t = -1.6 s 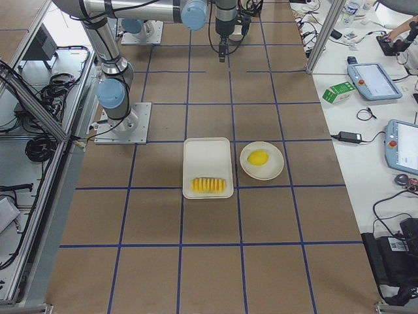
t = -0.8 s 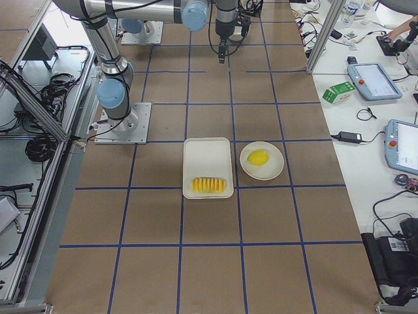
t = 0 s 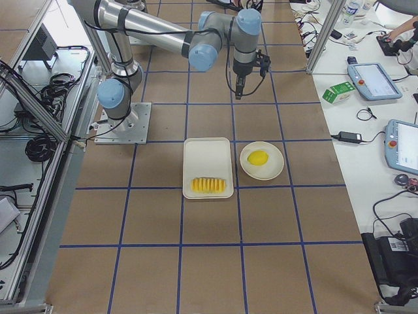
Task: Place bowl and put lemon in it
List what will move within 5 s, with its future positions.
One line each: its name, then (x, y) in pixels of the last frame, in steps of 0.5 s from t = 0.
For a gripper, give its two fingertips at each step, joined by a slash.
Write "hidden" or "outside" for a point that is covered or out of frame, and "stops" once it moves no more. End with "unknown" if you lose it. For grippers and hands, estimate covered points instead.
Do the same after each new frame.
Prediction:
white bowl: hidden hidden (236, 30) (236, 30) (236, 30) (236, 30) (236, 27) (237, 30) (237, 39) (236, 49) (234, 58)
yellow lemon: (258, 158) (258, 158) (258, 158) (258, 158) (258, 158) (258, 158) (259, 157) (263, 134) (266, 107) (262, 91) (257, 76)
left gripper (foreground arm): (238, 99)/(238, 95) (250, 129)/(250, 124) (260, 153)/(259, 147) (262, 162)/(262, 155) (261, 164)/(260, 155) (259, 166)/(259, 156) (261, 164)/(260, 154) (265, 141)/(264, 131) (267, 114)/(267, 105) (263, 97)/(262, 89) (258, 81)/(258, 73)
right gripper (background arm): outside outside (235, 20)/(235, 16) (236, 26)/(236, 22) (235, 26)/(235, 23) (235, 26)/(235, 23) (236, 23)/(236, 20) (236, 26)/(236, 24) (236, 35)/(236, 33) (234, 45)/(234, 42) (232, 54)/(232, 51)

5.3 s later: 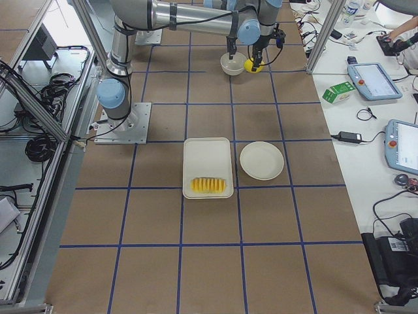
yellow lemon: (254, 65) (250, 61) (247, 57) (244, 55) (241, 54) (238, 57) (236, 60) (235, 62) stops
left gripper (foreground arm): (255, 71)/(255, 63) (252, 67)/(251, 59) (249, 63)/(248, 55) (245, 60)/(245, 53) (242, 59)/(242, 52) (239, 61)/(239, 55) (237, 64)/(237, 58) (236, 66)/(236, 59) (236, 67)/(236, 60) (235, 67)/(235, 60) (233, 63)/(233, 56)

